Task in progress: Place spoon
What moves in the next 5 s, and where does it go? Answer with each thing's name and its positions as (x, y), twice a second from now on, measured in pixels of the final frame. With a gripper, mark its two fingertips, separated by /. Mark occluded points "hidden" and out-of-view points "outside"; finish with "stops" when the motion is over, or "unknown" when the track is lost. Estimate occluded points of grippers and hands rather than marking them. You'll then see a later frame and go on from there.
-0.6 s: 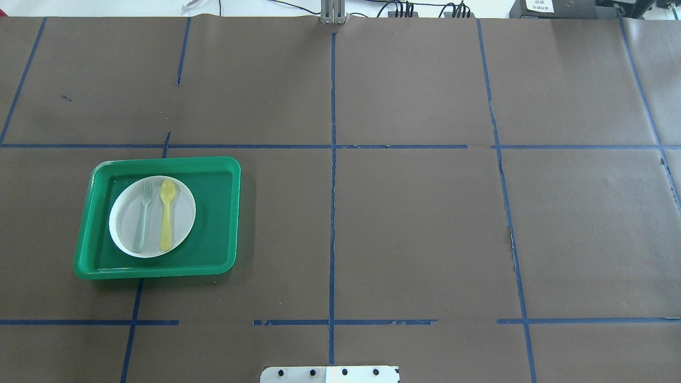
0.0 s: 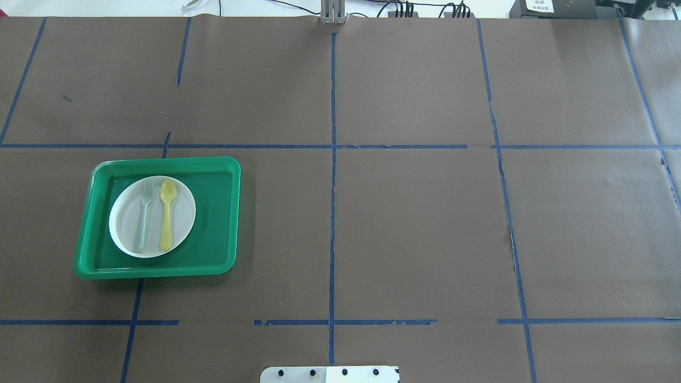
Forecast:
yellow plastic spoon: (167, 213) (167, 213) (167, 213) (167, 213) (167, 213) (167, 213) (167, 213) (175, 212) (190, 210) (205, 207) (218, 211)
robot's left gripper: outside outside outside/(41, 157) (123, 188)/(161, 189) (154, 209)/(181, 208) (159, 216)/(179, 214) (160, 218)/(176, 216) (162, 218)/(171, 217) (166, 212)/(173, 211) (201, 209)/(208, 208) (204, 212)/(223, 209)

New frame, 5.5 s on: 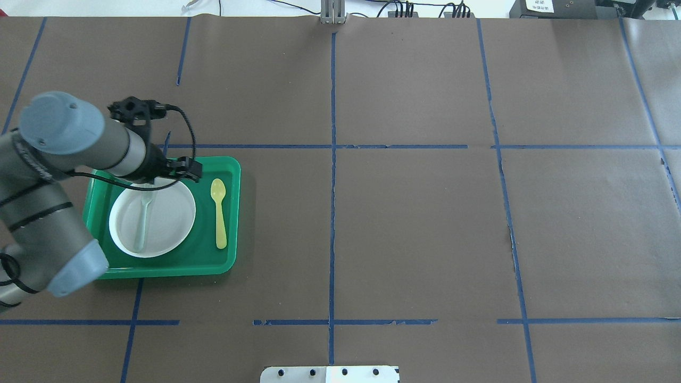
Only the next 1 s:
robot's left gripper: (153, 179)/(194, 178) outside/(26, 146) outside

